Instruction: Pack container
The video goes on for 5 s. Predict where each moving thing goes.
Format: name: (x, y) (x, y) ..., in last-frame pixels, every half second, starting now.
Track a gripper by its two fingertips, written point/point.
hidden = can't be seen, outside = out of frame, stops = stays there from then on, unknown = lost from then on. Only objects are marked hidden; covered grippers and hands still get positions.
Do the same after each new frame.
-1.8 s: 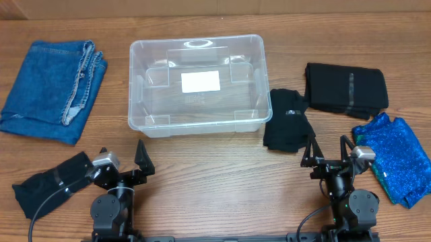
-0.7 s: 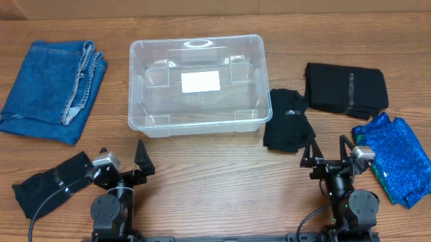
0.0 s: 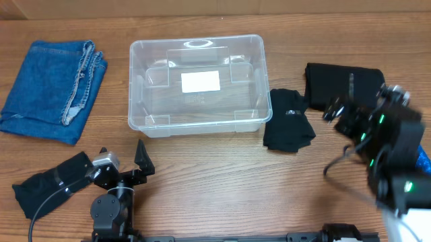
blue sequined cloth: (395, 159) (395, 159) (395, 159) (395, 159) (395, 159) (395, 159) (393, 159) (389, 153) (398, 98) (365, 53) (275, 41)
robot's right gripper: (334, 93)/(365, 111) (388, 100)/(408, 133) (421, 126)/outside (409, 154)/(422, 186) (426, 169)/outside (430, 162)/outside (416, 169)/(421, 184) (416, 165)/(416, 165) outside (400, 13)/(400, 13) (272, 11)/(272, 11)

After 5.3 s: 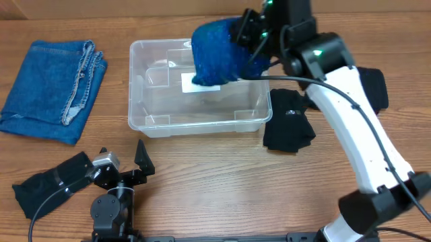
blue sequined cloth: (228, 52) (199, 70) (176, 74) (177, 73) (174, 77) (179, 82) (184, 83) (189, 83) (194, 83) stops
robot's right gripper: (231, 27)/(231, 27) (195, 47)/(195, 47) (174, 53)/(174, 53) (171, 52)/(171, 52) (167, 58)/(167, 58) (167, 59)/(183, 64) (185, 43)/(213, 48) (222, 58)/(251, 64) (221, 70)/(250, 76) (196, 80)/(226, 82) (196, 78)/(226, 81)

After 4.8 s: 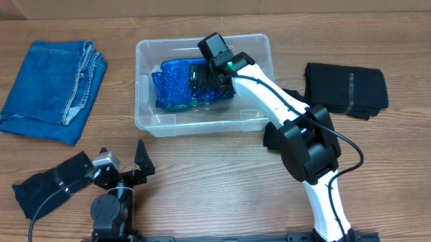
large folded black cloth: (346, 90) (346, 90) (346, 90) (346, 90) (346, 90) (345, 85) (341, 74) (337, 63) (287, 47) (226, 69) (193, 95)
robot's right gripper: (193, 81)/(222, 83) (211, 63)/(243, 65) (323, 45)/(346, 69) (367, 82)/(381, 110) (355, 95)/(368, 121) (357, 104)/(361, 110) (365, 94)/(367, 96) (354, 54)/(356, 56) (309, 32)/(311, 34) (232, 60)/(235, 62) (204, 78)/(206, 80)

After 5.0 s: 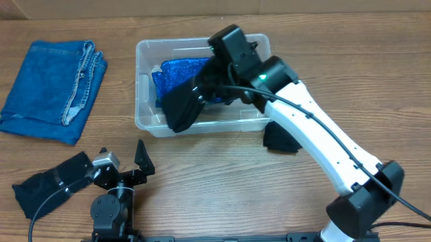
large folded black cloth: (193, 95) (175, 97) (180, 100) (184, 102) (188, 103) stops
robot's right gripper: (204, 78)/(206, 80) (188, 78)/(190, 80) (191, 86)/(192, 89) (198, 82)/(209, 99) (215, 82)/(246, 87) (182, 112)/(182, 112) (162, 122)/(162, 122) (161, 116)/(161, 116) (175, 82)/(197, 74) (305, 55)/(337, 67) (292, 100)/(319, 108)

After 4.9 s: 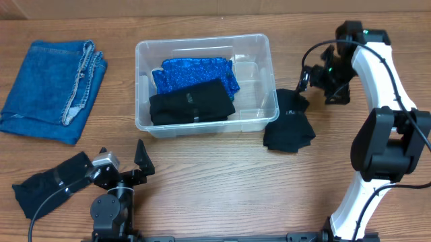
small black cloth bundle: (288, 121) (288, 122) (302, 110) (301, 84) (261, 71) (238, 79) (240, 87) (242, 90) stops
robot's right gripper: (296, 94)/(325, 103) (287, 112)/(303, 118) (297, 113)/(297, 113) (318, 61)/(319, 61) (251, 58)/(252, 58) (235, 73)/(236, 73) (239, 72)/(256, 73) (239, 72)/(241, 71) (240, 77)/(240, 77) (240, 79)/(240, 79) (227, 57)/(259, 53)

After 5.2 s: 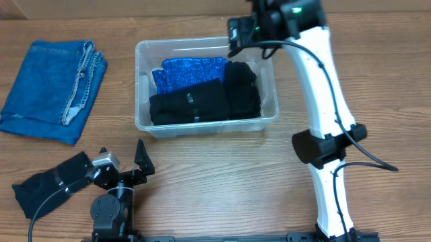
narrow black cloth bundle: (54, 185) (54, 185) (54, 185) (54, 185) (54, 185) (54, 185) (57, 185) (59, 183) (63, 179) (66, 155) (70, 127)
robot's left gripper: (105, 149)/(138, 140) (105, 149)/(138, 140) (109, 143)/(147, 143) (117, 142)/(157, 145) (82, 192)/(112, 159) (69, 184)/(93, 150) (76, 178)/(95, 150) (66, 168)/(89, 143) (83, 175)/(95, 165) (93, 161)/(93, 161) (76, 109)/(76, 109)
robot's right gripper: (236, 39)/(272, 37) (373, 14)/(404, 35) (414, 22)/outside stops

